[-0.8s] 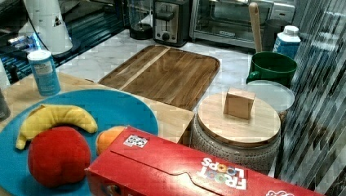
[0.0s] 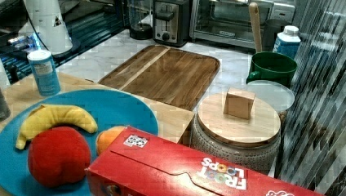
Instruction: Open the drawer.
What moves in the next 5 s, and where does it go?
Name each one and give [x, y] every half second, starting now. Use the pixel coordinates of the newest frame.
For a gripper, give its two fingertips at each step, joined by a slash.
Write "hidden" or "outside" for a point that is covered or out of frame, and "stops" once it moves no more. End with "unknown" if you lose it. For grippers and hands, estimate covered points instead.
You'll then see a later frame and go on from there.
black two-finger robot gripper: outside [153, 25]/[171, 18] [148, 36]/[166, 28] [142, 49]/[159, 41] [136, 65]/[153, 55] [130, 85]/[148, 72] [129, 92]/[148, 79] [129, 95]/[149, 83] [132, 97]/[151, 85] [135, 99]/[154, 88] [138, 102]/[157, 90]

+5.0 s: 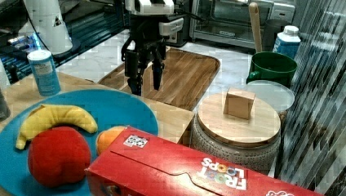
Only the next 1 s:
black two-finger robot gripper: [138, 102]/[157, 90] [132, 101]/[152, 89] [125, 100]/[147, 89]

